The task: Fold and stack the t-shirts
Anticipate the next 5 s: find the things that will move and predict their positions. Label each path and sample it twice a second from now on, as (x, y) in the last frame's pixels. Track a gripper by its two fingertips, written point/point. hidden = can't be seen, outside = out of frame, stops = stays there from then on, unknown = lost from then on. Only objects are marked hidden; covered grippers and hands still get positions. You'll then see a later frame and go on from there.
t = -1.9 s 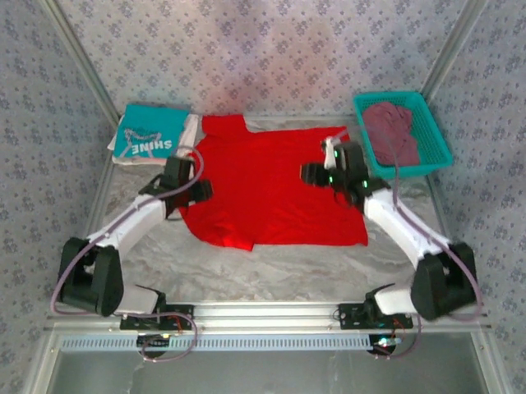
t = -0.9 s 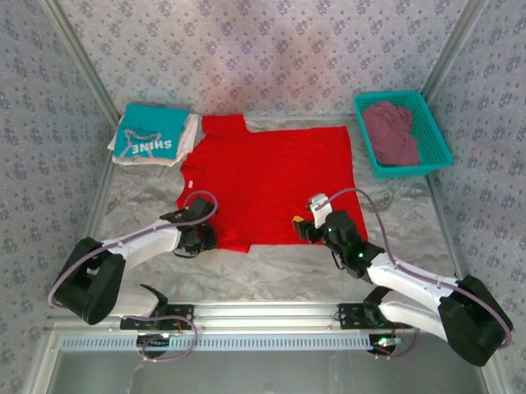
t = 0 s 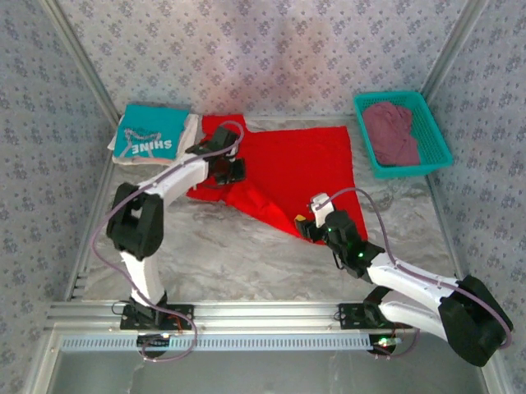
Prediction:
red t-shirt: (279, 175) (279, 175) (279, 175) (279, 175) (279, 175) (278, 175) (278, 176) (278, 176) (278, 176) (274, 179) (270, 182)
robot's left gripper: (240, 178)/(241, 177) (227, 197)/(237, 195) (230, 199)/(232, 199) (222, 196)/(223, 196) (224, 199)/(228, 199) (219, 201)/(219, 201) (216, 196)/(231, 195) (226, 197)/(231, 197) (224, 194)/(224, 194) (210, 209)/(217, 208) (213, 213)/(224, 213)

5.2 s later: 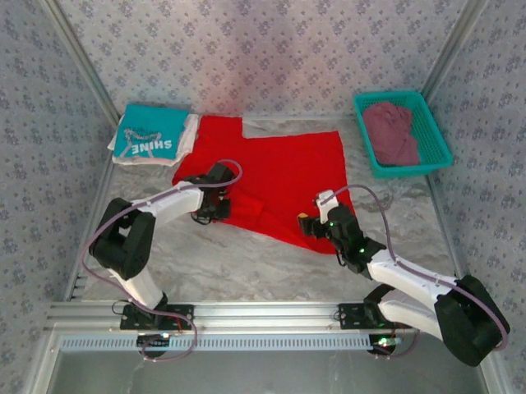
red t-shirt: (268, 183) (268, 183) (268, 183) (268, 183) (268, 183) (268, 183) (268, 183) (265, 186) (259, 191) (253, 198) (252, 199)
robot's left gripper: (218, 215)/(219, 215) (208, 214)/(208, 214) (195, 234)/(195, 234) (171, 263)/(171, 263) (176, 254)/(177, 253) (220, 208)/(233, 210) (213, 215)/(224, 216) (213, 219)/(213, 219) (192, 233)/(192, 233) (175, 265)/(175, 265) (182, 270)/(182, 270)
robot's right gripper: (303, 214)/(326, 205) (304, 213)/(327, 205) (304, 212)/(327, 205) (303, 213)/(326, 205) (304, 212)/(327, 204) (305, 210)/(329, 202) (306, 210)/(330, 202) (308, 208)/(332, 201) (308, 209)/(332, 202) (307, 209)/(332, 203) (321, 204)/(346, 206)

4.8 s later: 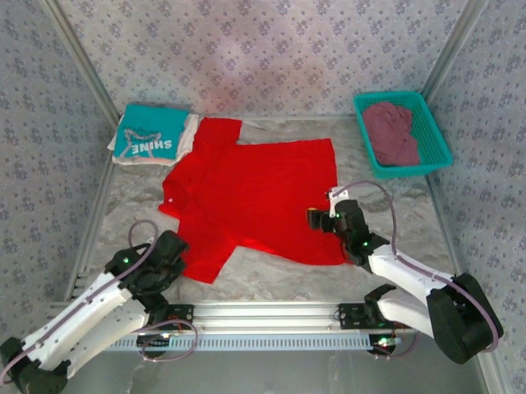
red t-shirt: (252, 199) (252, 199) (252, 200) (252, 201) (252, 199) (252, 197) (252, 194) (251, 193) (249, 190) (249, 188) (249, 185)
robot's left gripper: (175, 269)/(175, 269) (190, 245)/(190, 245) (194, 240)/(194, 240) (191, 244)/(191, 244) (170, 240)/(170, 240) (169, 232)/(169, 232) (172, 223)/(172, 223) (174, 216)/(174, 216) (179, 202)/(179, 202) (182, 193)/(182, 193) (187, 177)/(187, 177)
robot's right gripper: (312, 209)/(337, 205) (345, 217)/(368, 228) (346, 240)/(364, 255) (340, 252)/(352, 260) (343, 251)/(344, 251) (341, 235)/(341, 235) (341, 226)/(342, 226) (339, 218)/(340, 218) (335, 208)/(336, 208) (338, 208)/(339, 209) (338, 204)/(339, 204)

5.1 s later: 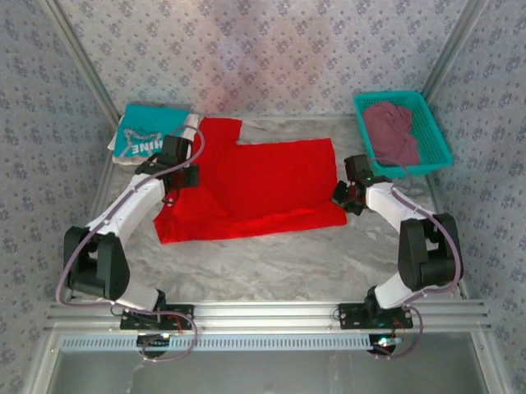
robot's left gripper: (188, 176)/(188, 176) (171, 172)/(182, 170) (182, 204)/(194, 201) (186, 207)/(197, 203) (192, 209)/(203, 206) (189, 211)/(200, 208) (193, 211)/(194, 211) (193, 209)/(193, 209) (212, 164)/(213, 164) (199, 168)/(210, 167) (171, 234)/(179, 230)
robot's right gripper: (337, 202)/(339, 203) (332, 187)/(340, 193) (308, 194)/(320, 196) (304, 197)/(317, 199) (309, 192)/(324, 194) (307, 197)/(322, 199) (307, 196)/(322, 198) (308, 196)/(323, 199) (309, 196)/(324, 199) (309, 196)/(323, 198) (322, 207)/(324, 207)

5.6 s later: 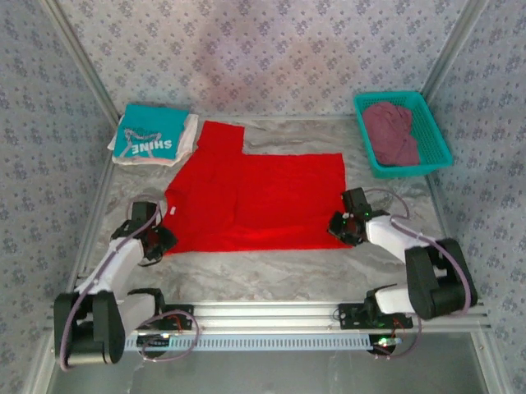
red t-shirt: (253, 199) (256, 201) (257, 206) (258, 214) stops
robot's left gripper: (164, 248)/(171, 241) (182, 186)/(190, 182) (186, 198)/(193, 194) (180, 220)/(186, 215) (200, 128)/(211, 125) (207, 141)/(222, 139) (214, 146)/(228, 143) (226, 144)/(227, 143) (214, 139)/(227, 137) (214, 131)/(226, 128) (223, 135)/(229, 132)
robot's right gripper: (331, 230)/(334, 232) (314, 183)/(322, 186) (309, 186)/(316, 188) (315, 205)/(323, 208) (314, 165)/(324, 169) (326, 176)/(342, 181) (323, 184)/(341, 187) (321, 182)/(338, 184) (320, 183)/(337, 185) (319, 182)/(336, 184) (320, 176)/(339, 179)

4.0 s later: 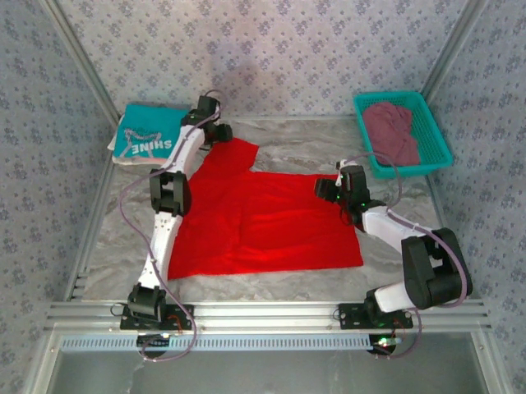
robot's left gripper: (215, 139)/(227, 137) (214, 131)/(226, 127) (223, 135)/(229, 132) (229, 137)/(229, 137) (227, 118)/(227, 118) (220, 151)/(220, 151) (208, 161)/(208, 161) (197, 161)/(197, 161) (188, 131)/(188, 131) (186, 143)/(186, 143) (176, 168)/(176, 168)
robot's right gripper: (320, 183)/(337, 185) (319, 182)/(336, 184) (320, 177)/(339, 179) (315, 169)/(334, 172) (311, 160)/(330, 163) (330, 164)/(346, 168) (338, 173)/(353, 176) (345, 175)/(346, 175) (342, 160)/(343, 160) (344, 152)/(344, 152) (351, 159)/(352, 159)

